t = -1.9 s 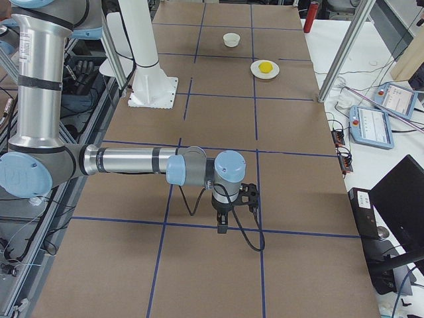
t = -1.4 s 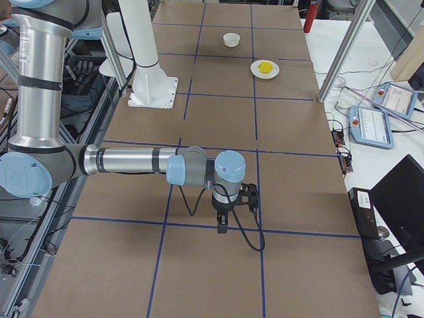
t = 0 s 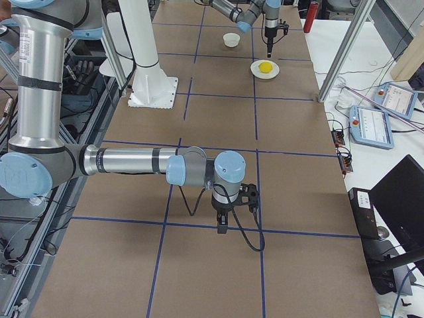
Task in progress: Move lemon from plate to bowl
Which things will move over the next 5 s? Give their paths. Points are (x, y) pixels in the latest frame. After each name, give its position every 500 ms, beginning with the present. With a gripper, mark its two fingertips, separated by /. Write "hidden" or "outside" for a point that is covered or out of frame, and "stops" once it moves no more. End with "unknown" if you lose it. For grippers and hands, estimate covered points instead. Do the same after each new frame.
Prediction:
yellow lemon: (266, 67) (266, 67) (266, 67) (264, 64) (258, 55) (252, 45) (243, 37) (229, 33) (230, 38) stops
right gripper: (269, 57)/(269, 52) (267, 62)/(267, 57) (266, 67)/(266, 62) (263, 68)/(263, 64) (256, 59)/(256, 54) (250, 50)/(250, 45) (241, 41)/(242, 37) (229, 37)/(229, 33) (230, 42)/(230, 37) (229, 42)/(229, 37) (232, 34)/(232, 29)

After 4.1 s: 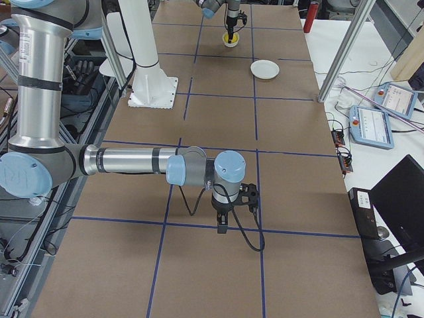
right gripper: (230, 42)/(230, 38) (229, 42)/(229, 37) (233, 31)/(233, 26) (240, 13)/(240, 9) outside outside outside outside outside outside outside

